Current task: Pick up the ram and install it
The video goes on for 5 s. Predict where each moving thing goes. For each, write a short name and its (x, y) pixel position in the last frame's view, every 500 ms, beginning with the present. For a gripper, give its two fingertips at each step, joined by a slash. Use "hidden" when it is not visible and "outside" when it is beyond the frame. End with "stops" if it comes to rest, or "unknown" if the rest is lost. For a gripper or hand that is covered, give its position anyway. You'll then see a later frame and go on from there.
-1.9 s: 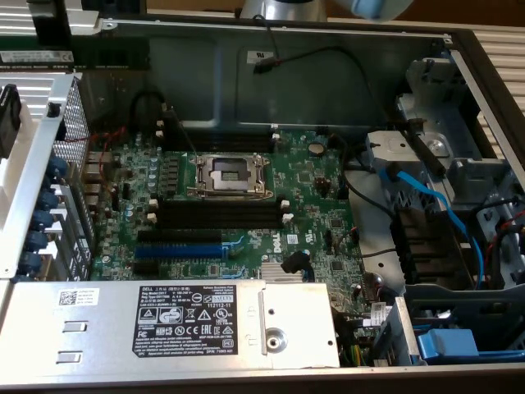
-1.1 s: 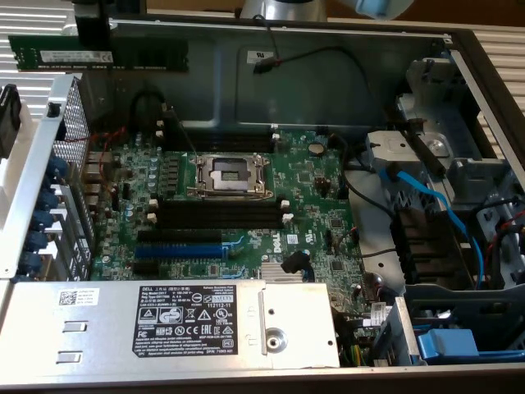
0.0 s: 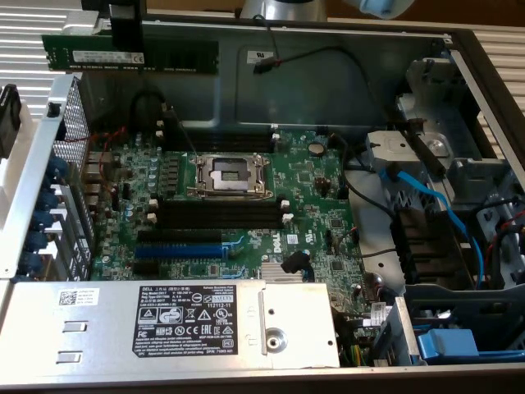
green RAM stick: (132, 54) (152, 56) (164, 56) (174, 57) (185, 53) (196, 50) (208, 47) (213, 45) (217, 44) (221, 43) (225, 43)
gripper: (129, 48)/(129, 49) (150, 49)/(150, 50) (155, 50)/(155, 51) (171, 50)/(171, 51) (186, 49)/(186, 50) (198, 47)/(198, 48) (205, 41)/(205, 42) (213, 38)/(213, 39) (215, 37)/(215, 39) (216, 36)/(216, 38) (220, 36)/(220, 37)

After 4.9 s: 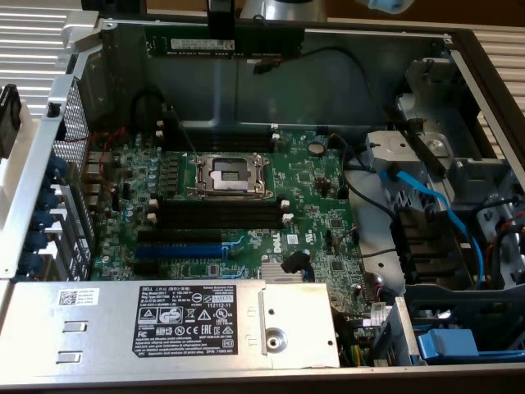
green RAM stick: (225, 43) (225, 42) (225, 42) (226, 42) (226, 42) (226, 42) (225, 42) (223, 42) (220, 43) (212, 46) (208, 47)
gripper: (219, 36)/(219, 37) (220, 34)/(220, 35) (220, 35)/(220, 36) (220, 37)/(220, 38) (220, 37)/(220, 38) (220, 37)/(220, 38) (220, 37)/(220, 38) (216, 36)/(216, 38) (215, 40)/(215, 41) (207, 43)/(207, 45) (203, 45)/(203, 46)

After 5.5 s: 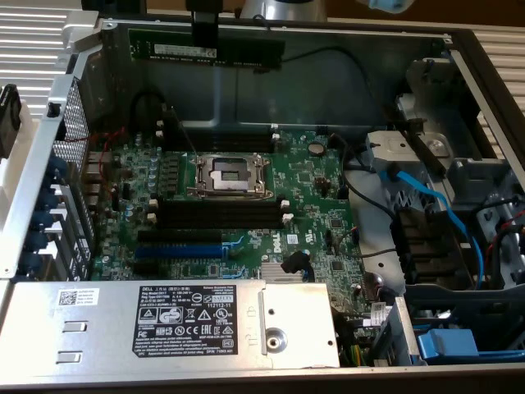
green RAM stick: (207, 48) (209, 59) (210, 69) (219, 77) (228, 84) (236, 92) (236, 102) (236, 112) (236, 122) (235, 131) (234, 138)
gripper: (203, 46)/(203, 48) (205, 57)/(205, 58) (206, 68)/(206, 69) (221, 77)/(221, 79) (223, 84)/(223, 85) (235, 88)/(235, 89) (234, 96)/(234, 97) (233, 109)/(233, 110) (233, 120)/(233, 121) (232, 129)/(232, 130) (231, 137)/(231, 139)

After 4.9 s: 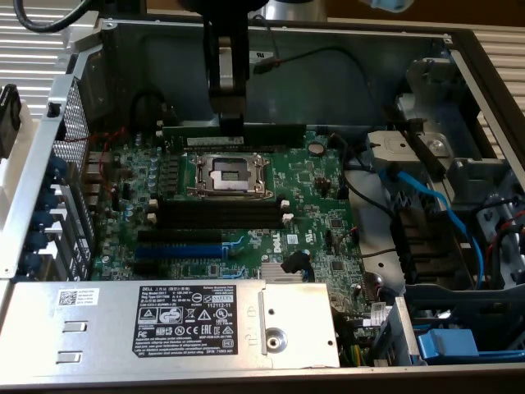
green RAM stick: (234, 137) (233, 142) (232, 146) (231, 149) (228, 157) (225, 162) (219, 164) (221, 167) (222, 171) (224, 175) (226, 179)
gripper: (231, 135)/(231, 137) (230, 143)/(230, 144) (228, 145)/(228, 146) (228, 149)/(228, 151) (227, 157)/(227, 158) (223, 162)/(223, 164) (216, 164)/(216, 166) (217, 167)/(217, 168) (218, 172)/(218, 174) (223, 175)/(223, 177) (223, 180)/(223, 182)

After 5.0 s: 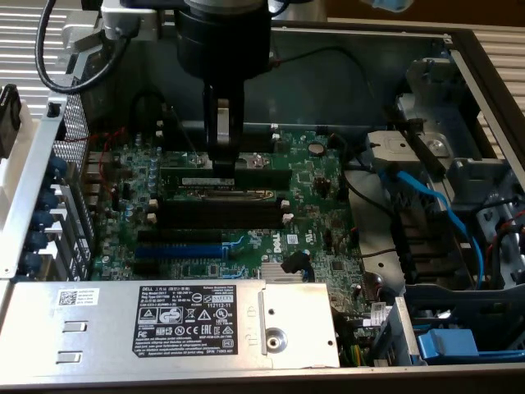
green RAM stick: (226, 179) (225, 182) (225, 185) (224, 188) (224, 191) (223, 194) (223, 196) (222, 199) (221, 201) stops
gripper: (223, 180)/(223, 182) (223, 184)/(223, 185) (222, 187)/(222, 188) (221, 191)/(221, 192) (221, 194)/(221, 196) (221, 196)/(221, 198) (220, 199)/(221, 200) (220, 201)/(220, 203) (219, 204)/(219, 205) (219, 207)/(219, 208) (217, 208)/(217, 210)

